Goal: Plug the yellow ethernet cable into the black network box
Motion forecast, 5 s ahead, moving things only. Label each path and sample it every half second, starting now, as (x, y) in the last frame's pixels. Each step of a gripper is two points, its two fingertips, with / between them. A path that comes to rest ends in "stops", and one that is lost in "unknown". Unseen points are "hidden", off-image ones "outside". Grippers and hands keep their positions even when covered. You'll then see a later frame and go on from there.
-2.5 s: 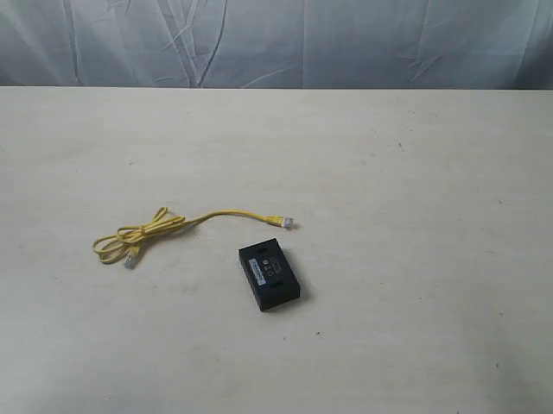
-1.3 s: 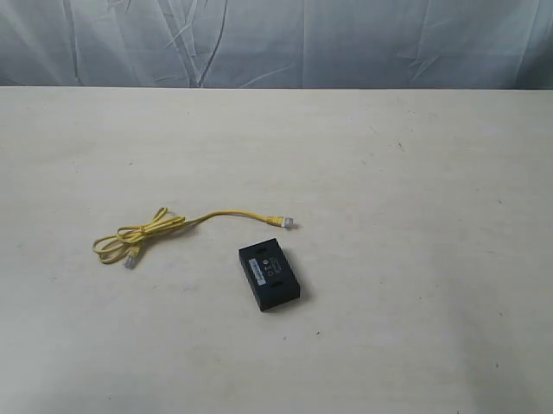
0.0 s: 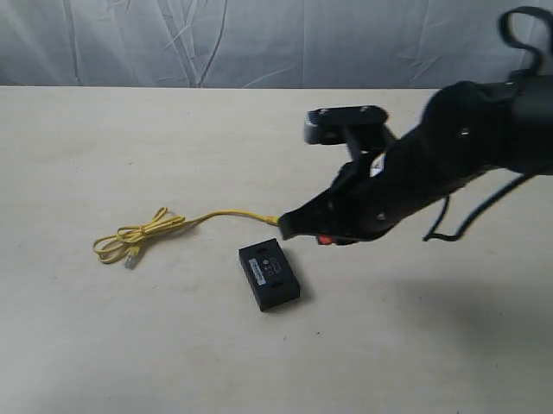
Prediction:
black network box: (270, 274) (275, 275) (282, 273) (284, 272) (295, 265) stops
robot's right gripper: (319, 238)/(319, 238) (246, 291)/(246, 291) (287, 263)/(287, 263) (272, 274)/(272, 274) (291, 265)/(291, 265) (295, 227)/(295, 227) (383, 226)/(383, 226) (380, 236)/(380, 236) (321, 241)/(321, 241) (309, 254)/(309, 254) (313, 247)/(313, 247)

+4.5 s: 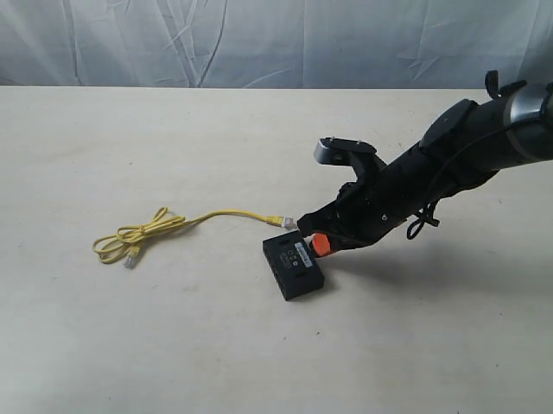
robot's left gripper: outside outside outside outside outside outside (11, 150)/(12, 150) (190, 173)/(191, 173) (229, 195)/(229, 196) (242, 207)/(239, 221) (243, 211)/(239, 228)

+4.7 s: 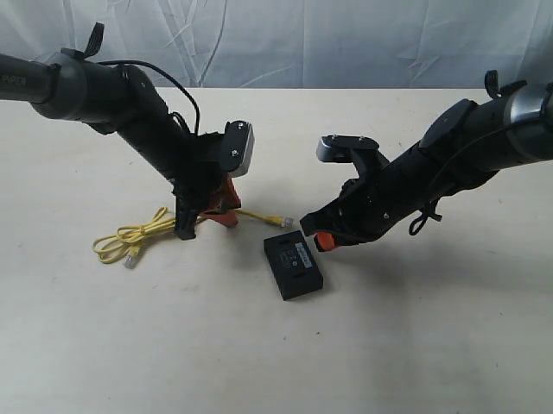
yellow ethernet cable: (169, 231) (161, 238) (131, 264) (104, 314) (124, 336) (131, 330) (133, 327) (136, 325) (141, 322) stops
robot's left gripper: (242, 212)/(238, 229) (244, 216)/(241, 226) (211, 207)/(211, 209) (174, 266)/(174, 269) (203, 282)/(203, 284) (213, 286)/(213, 288) (213, 277)/(213, 279) (217, 281)/(217, 283) (222, 276)/(222, 279) stops
robot's right gripper: (314, 248)/(314, 248) (314, 248)/(314, 248) (314, 248)/(314, 248) (314, 248)/(314, 248) (314, 248)/(314, 248) (314, 248)/(314, 248) (314, 248)/(314, 248) (314, 248)/(314, 248) (313, 247)/(313, 247) (312, 248)/(312, 248) (308, 260)/(308, 260)

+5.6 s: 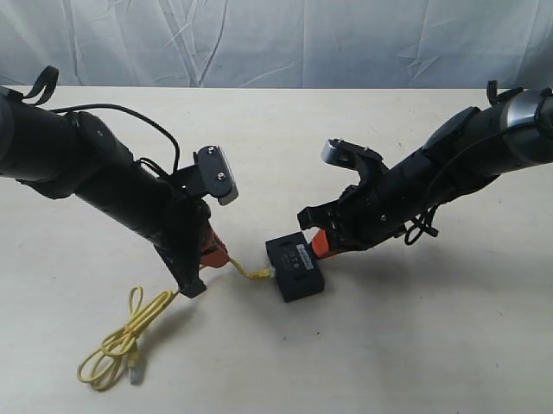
robot's left gripper: (231, 265)/(232, 267) (228, 264)/(228, 266) (228, 267)/(228, 270) (226, 269)/(226, 272) (227, 269)/(227, 271) (227, 271)/(227, 274) (227, 269)/(227, 271) (225, 259)/(229, 279) (225, 223)/(233, 247) (192, 193)/(192, 193) (76, 131)/(77, 131)
robot's right gripper: (304, 256)/(304, 256) (317, 258)/(317, 258) (322, 258)/(322, 258) (315, 262)/(315, 262) (317, 260)/(317, 260) (335, 249)/(335, 249) (344, 225)/(344, 225) (352, 201)/(352, 201) (347, 215)/(347, 215) (370, 205)/(370, 205) (448, 161)/(448, 161)

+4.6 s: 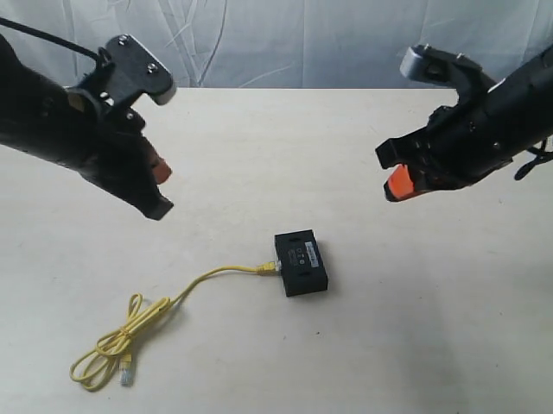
robot's left gripper: (171, 180)/(172, 181) (37, 100)/(38, 100) (17, 109)/(18, 109) stops
robot's right gripper: (382, 195)/(382, 195) (474, 150)/(474, 150) outside outside outside outside outside outside outside outside outside

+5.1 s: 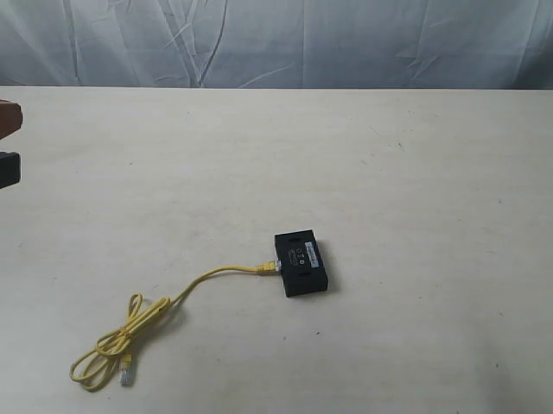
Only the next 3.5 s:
robot's left gripper: (17, 113)/(18, 114) (10, 111)/(11, 111) outside outside outside stops

